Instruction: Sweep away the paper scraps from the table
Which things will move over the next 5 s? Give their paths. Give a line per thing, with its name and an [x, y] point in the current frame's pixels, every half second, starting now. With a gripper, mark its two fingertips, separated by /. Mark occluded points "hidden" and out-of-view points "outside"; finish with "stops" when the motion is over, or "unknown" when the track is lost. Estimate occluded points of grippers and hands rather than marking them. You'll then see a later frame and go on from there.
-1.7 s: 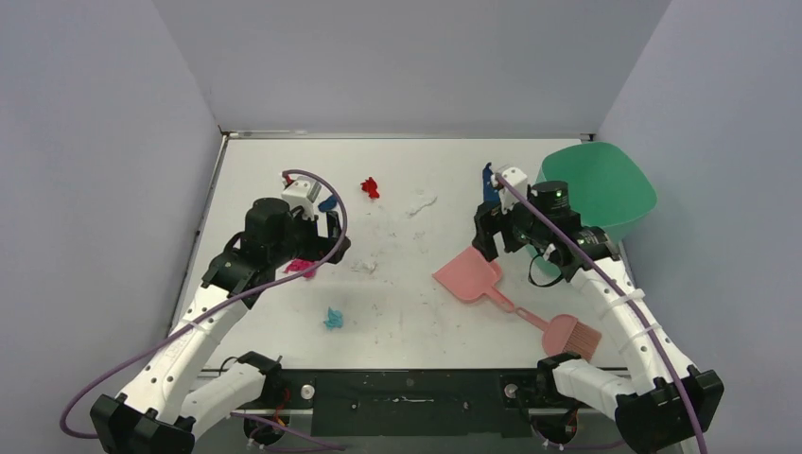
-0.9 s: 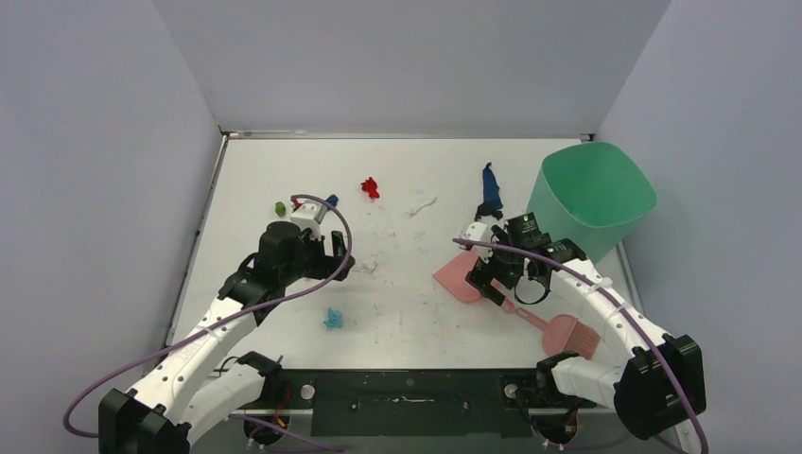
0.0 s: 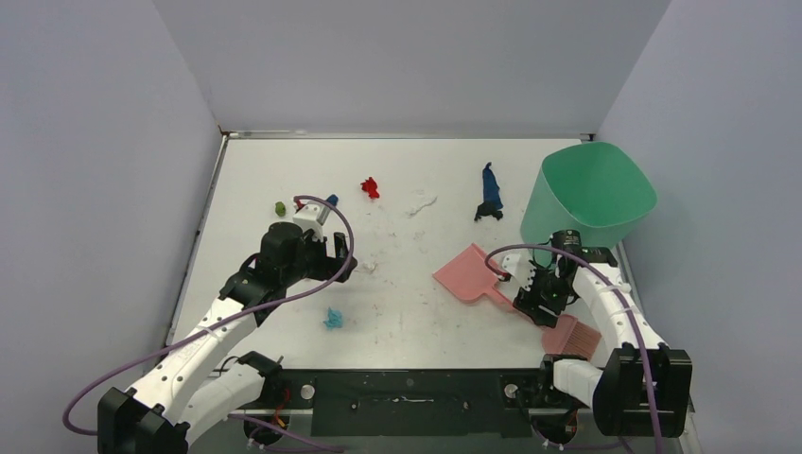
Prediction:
pink hand brush: [564, 334] [563, 332] [561, 331] [563, 327] [566, 321] [561, 317] [551, 313] [540, 312] [535, 313] [536, 314] [529, 307]
robot's left gripper: [326, 254]/[356, 260] [327, 254]/[356, 261] [327, 255]/[356, 262] [327, 256]/[357, 263] [328, 256]/[357, 263] [328, 257]/[358, 264] [375, 261]/[401, 272] [459, 265]/[477, 267] [501, 278]/[519, 277] [514, 281]/[519, 280] [509, 281]/[511, 281]
robot's right gripper: [536, 322]/[543, 299] [536, 319]/[540, 299] [535, 324]/[537, 306] [535, 325]/[537, 303] [537, 313]/[538, 305] [535, 307]/[536, 299] [534, 294]/[535, 286] [525, 294]/[527, 286] [522, 295]/[524, 286] [519, 296]/[522, 287] [513, 283]/[526, 251]

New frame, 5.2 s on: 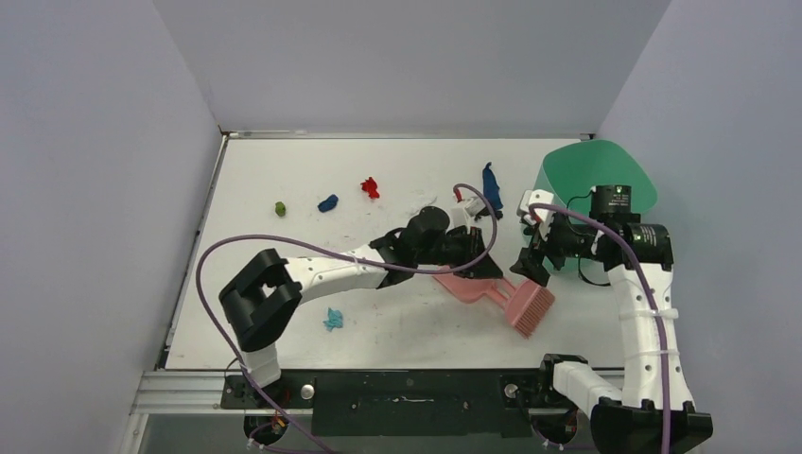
pink hand brush: [523, 302] [473, 300] [455, 300] [450, 297] [472, 322] [482, 336] [482, 337] [482, 337] [435, 321] [408, 305] [404, 303]
robot's left gripper: [500, 273]/[502, 274] [454, 273]/[456, 276] [434, 283]/[435, 286] [433, 275]/[435, 278] [413, 277]/[422, 296] [395, 290]/[408, 307] [373, 280]/[392, 291] [334, 267]/[359, 274] [319, 263]/[345, 269] [292, 260]/[318, 264] [289, 266]/[320, 269]
robot's right gripper: [511, 267]/[523, 231] [502, 291]/[505, 255] [480, 301]/[476, 271] [471, 303]/[469, 294] [466, 309]/[464, 304] [470, 306]/[464, 285] [475, 331]/[457, 297] [463, 338]/[438, 305] [414, 330]/[399, 295] [394, 291]/[397, 257] [410, 332]/[396, 315]

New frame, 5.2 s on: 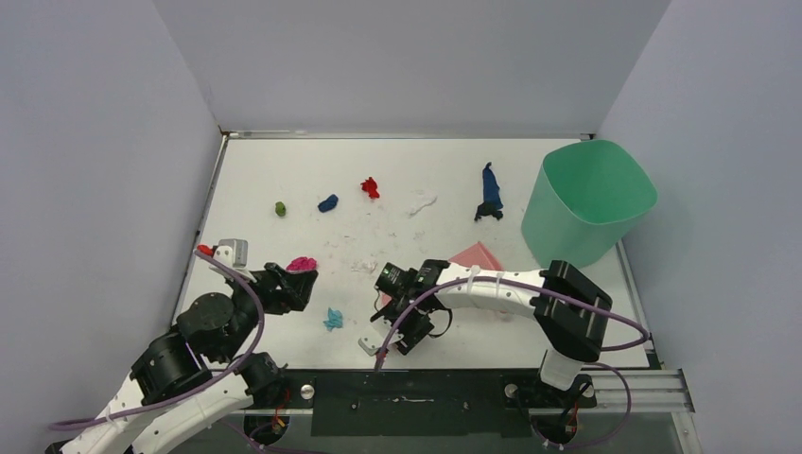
robot's left gripper: [287, 268]/[316, 269] [277, 274]/[305, 272] [281, 279]/[311, 276] [299, 297]/[318, 286] [342, 302]/[354, 294] [356, 301]/[362, 294] [368, 300]/[371, 296] [371, 299]/[372, 297] [377, 293]/[379, 293] [374, 295]/[376, 297] [376, 297]/[378, 300]
robot's right gripper: [411, 335]/[396, 320] [405, 338]/[390, 327] [395, 334]/[387, 328] [381, 307]/[379, 299] [374, 303]/[372, 294] [374, 305]/[373, 296] [375, 305]/[373, 296] [376, 305]/[374, 296] [408, 279]/[401, 247] [421, 310]/[412, 284] [414, 312]/[412, 308]

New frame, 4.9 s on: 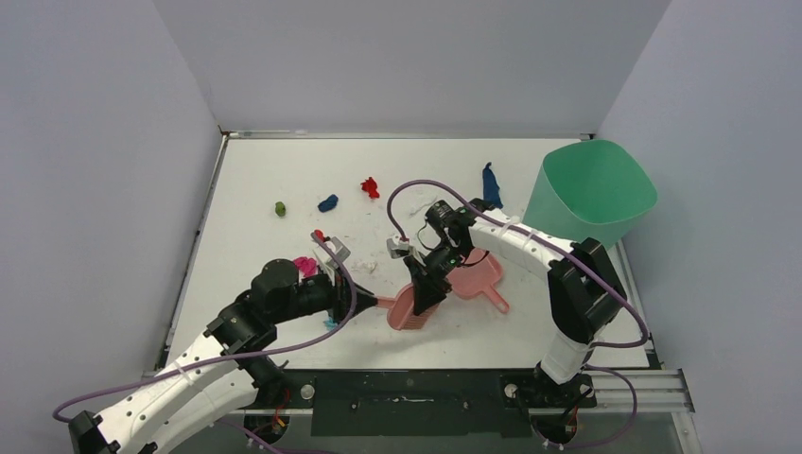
pink hand brush: [406, 306] [406, 306] [406, 306] [406, 307] [402, 304] [395, 298] [388, 293] [388, 292] [386, 287] [383, 263] [418, 189]
robot's left gripper: [375, 296]/[377, 299] [381, 309]/[385, 314] [382, 303]/[386, 308] [382, 302]/[384, 304] [381, 303]/[383, 305] [368, 294]/[370, 296] [362, 293]/[365, 295] [362, 293]/[364, 295] [360, 292]/[363, 294] [356, 261]/[360, 263] [394, 188]/[398, 190]
robot's right gripper: [413, 312]/[411, 308] [414, 312]/[412, 308] [414, 312]/[412, 308] [414, 313]/[412, 309] [430, 290]/[428, 267] [475, 311]/[484, 280] [494, 310]/[507, 283] [505, 303]/[515, 288] [511, 304]/[520, 292] [511, 296]/[516, 287] [522, 288]/[527, 279]

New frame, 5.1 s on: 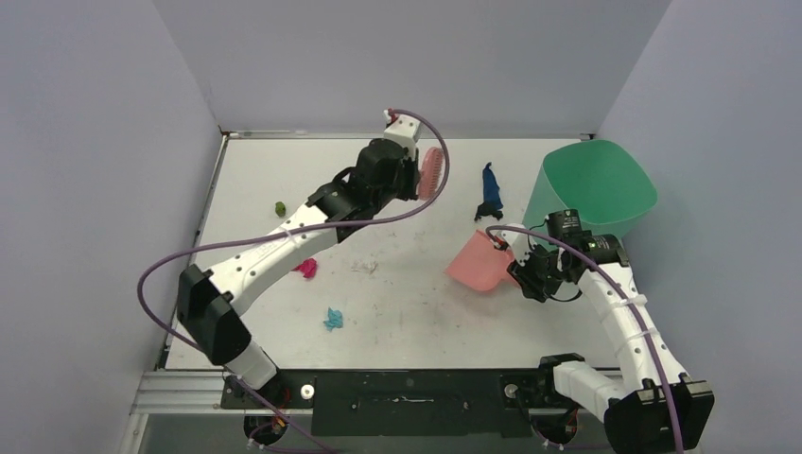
pink hand brush: [426, 173] [483, 163] [509, 166] [510, 181] [471, 199] [425, 170] [409, 160] [408, 189] [426, 211] [437, 235] [416, 219]
pink dustpan: [484, 263] [492, 275] [494, 277] [495, 278] [503, 278] [504, 276] [495, 276] [483, 275] [472, 268] [469, 267] [475, 274]
black paper scrap: [489, 212] [489, 212] [489, 212] [488, 212] [464, 212] [429, 212] [429, 212] [429, 213] [444, 236] [469, 276] [474, 282]
long white paper scrap: [422, 203] [422, 203] [422, 203] hidden hidden [419, 204] [419, 204] [420, 207] [438, 227] [469, 257] [475, 263]
crumpled white paper scrap: [481, 231] [481, 231] [481, 231] [481, 231] [463, 231] [431, 233] [430, 235] [430, 235] [429, 244] [429, 262] [429, 262]
robot's left gripper: [415, 174]/[418, 175] [471, 158]/[474, 157] [490, 166]/[492, 165] [500, 186]/[502, 185] [450, 188]/[453, 187] [412, 186]/[416, 186] [400, 141]/[403, 143] [411, 177]/[413, 179] [427, 205]/[429, 207] [431, 230]/[434, 232] [400, 208]/[404, 209]
robot's right gripper: [526, 293]/[531, 284] [535, 304]/[540, 294] [536, 304]/[541, 296] [535, 303]/[541, 295] [545, 303]/[552, 295] [545, 299]/[552, 291] [529, 299]/[536, 291] [522, 298]/[528, 291] [508, 294]/[513, 287] [507, 292]/[513, 285] [517, 299]/[522, 291]

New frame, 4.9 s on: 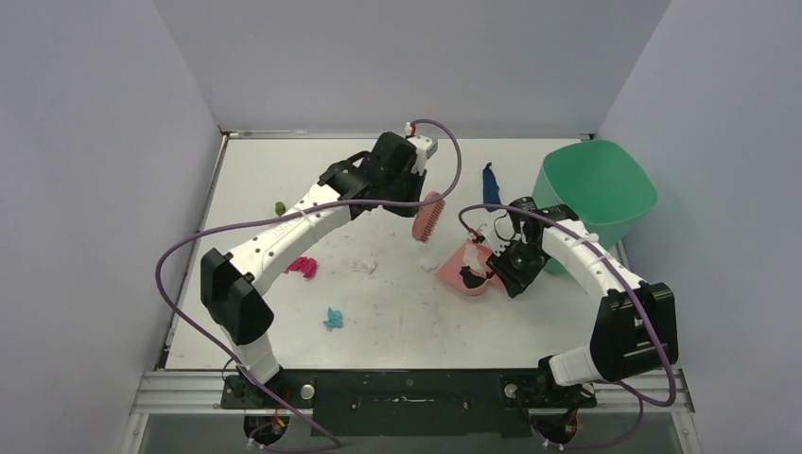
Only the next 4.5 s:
pink hand brush: [425, 214] [404, 234] [436, 241] [448, 194] [483, 177] [466, 207] [425, 249] [394, 235] [378, 249] [420, 255]
pink dustpan: [472, 270] [478, 284] [473, 283] [480, 283] [485, 287] [485, 288] [487, 289] [488, 296] [482, 298] [473, 296]
black paper scrap: [471, 277] [480, 292] [474, 291] [481, 292] [487, 295] [488, 295] [490, 297] [492, 304] [485, 306] [477, 302]
long dark blue paper scrap: [491, 188] [491, 188] [491, 188] [491, 188] [490, 189] [475, 202] [430, 253] [417, 267] [420, 269] [438, 282]
long white paper scrap: [472, 258] [480, 273] [475, 272] [481, 272] [487, 275] [488, 275] [490, 277] [490, 284] [482, 286] [474, 283]
small white paper scrap: [367, 266] [367, 266] [367, 266] [367, 266] [367, 266] [367, 266] hidden [367, 267] [375, 274] [424, 289]
crumpled white paper scrap: [429, 262] [433, 264] [453, 272] [461, 274] [467, 278] [468, 279] [469, 281] [470, 289] [464, 292] [457, 290]
robot's left gripper: [414, 207]/[417, 209] [398, 227]/[401, 229] [429, 236]/[432, 237] [432, 178]/[435, 179] [470, 171]/[473, 170] [443, 201]/[445, 200] [401, 253]/[403, 252] [371, 226]/[375, 226] [373, 238]/[376, 239] [411, 248]/[414, 249]
robot's right gripper: [512, 295]/[518, 287] [521, 308]/[526, 300] [514, 307]/[519, 299] [523, 311]/[528, 304] [527, 315]/[533, 307] [528, 316]/[534, 309] [530, 316]/[535, 309] [535, 321]/[540, 312] [528, 320]/[532, 311] [519, 317]/[523, 309]

